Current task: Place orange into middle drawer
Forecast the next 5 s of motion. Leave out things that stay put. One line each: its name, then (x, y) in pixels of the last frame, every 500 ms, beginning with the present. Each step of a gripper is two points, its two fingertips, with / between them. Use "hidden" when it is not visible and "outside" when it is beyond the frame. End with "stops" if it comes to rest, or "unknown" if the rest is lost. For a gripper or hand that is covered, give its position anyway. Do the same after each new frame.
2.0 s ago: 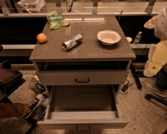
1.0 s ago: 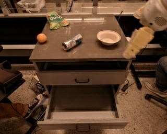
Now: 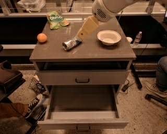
robot gripper: (78, 39)/(95, 8) (71, 37)/(87, 7) (70, 37)/(87, 7) (59, 38)/(72, 11) (49, 42)/(57, 18) (45, 46)/(51, 21) (42, 46)/(47, 23) (38, 44)/(45, 26) (35, 43)/(42, 29) (34, 42)/(41, 31) (34, 41)/(39, 33)

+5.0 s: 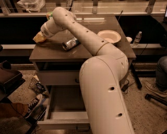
orange: (42, 38) (41, 38) (41, 38) (41, 38) (41, 38) (40, 37) (38, 33) (35, 25) (36, 20) (47, 17) (52, 18)
robot gripper: (34, 41)/(39, 33) (34, 41)/(38, 33) (34, 41)/(38, 33) (34, 41)/(38, 33) (34, 41)/(38, 33) (33, 40)/(37, 32) (31, 37)/(35, 29) (27, 29)/(31, 20) (28, 24)/(32, 14) (38, 20)/(42, 10) (41, 20)/(47, 10)

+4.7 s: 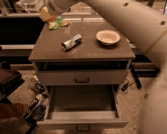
orange: (51, 16) (53, 19) (59, 36) (66, 53) (70, 59) (77, 72) (83, 81) (83, 86) (84, 90) (84, 95) (85, 100)
robot gripper: (41, 19)/(45, 9) (41, 20)/(48, 11) (49, 37)/(55, 29) (57, 55)/(63, 48) (61, 61)/(68, 55) (69, 73)/(76, 67) (76, 82)/(80, 76) (77, 88)/(81, 82) (77, 91)/(81, 86) (78, 97)/(82, 91) (79, 101)/(83, 97)

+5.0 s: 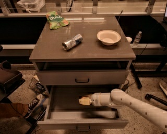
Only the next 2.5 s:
orange: (85, 100) (82, 101) (78, 103) (75, 105) stops
robot gripper: (79, 101)/(83, 97) (77, 103)/(80, 98) (73, 105)/(76, 100) (70, 107)/(73, 102) (68, 108)/(72, 102) (68, 108)/(71, 103)

